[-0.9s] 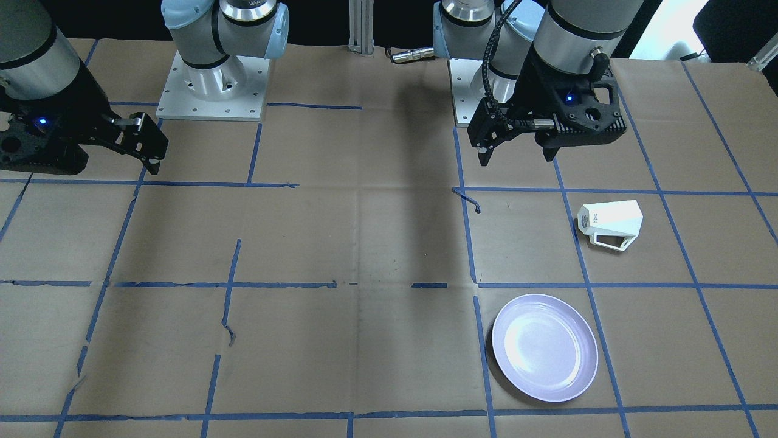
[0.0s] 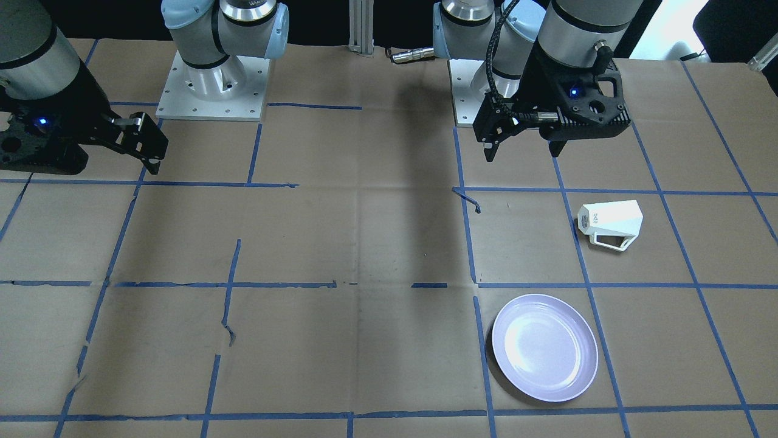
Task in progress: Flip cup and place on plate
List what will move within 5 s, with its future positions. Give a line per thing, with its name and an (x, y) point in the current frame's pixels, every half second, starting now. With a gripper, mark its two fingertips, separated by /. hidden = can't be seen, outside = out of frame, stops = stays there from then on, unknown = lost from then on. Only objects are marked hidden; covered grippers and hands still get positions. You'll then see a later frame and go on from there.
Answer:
robot's left gripper: (553, 155)/(494, 159) (630, 147)/(573, 148) (701, 145)/(654, 139) (750, 157)/(719, 143) (718, 194)/(703, 173) (669, 214)/(667, 191) (642, 219)/(648, 195) (631, 217)/(642, 193) (625, 220)/(637, 199) (624, 212)/(627, 207) (633, 207)/(634, 207)

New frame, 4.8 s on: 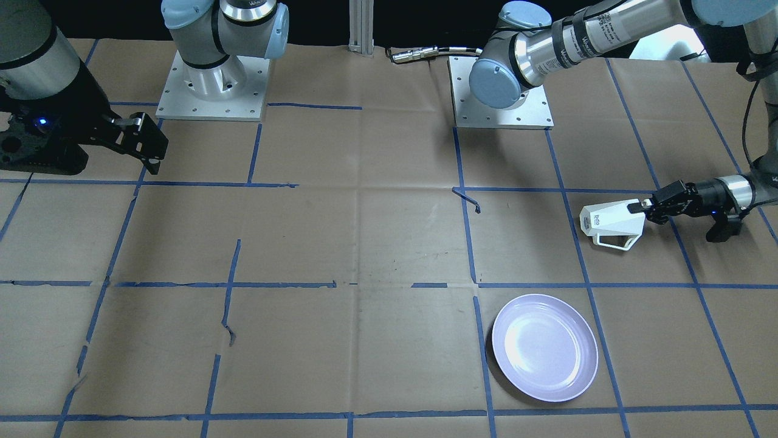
white faceted cup with handle: (613, 223) (636, 207) (660, 192) (654, 216) (644, 245) hidden hidden hidden hidden hidden (547, 326)
robot's left gripper: (627, 210)/(628, 209) (648, 199)/(648, 198) (675, 177)/(675, 176) (667, 192)/(666, 191) (637, 223)/(635, 222) (599, 282)/(596, 282) (567, 346)/(564, 345) (534, 345)/(532, 344) (529, 330)/(527, 329) (536, 324)/(529, 322) (569, 322)/(529, 311)

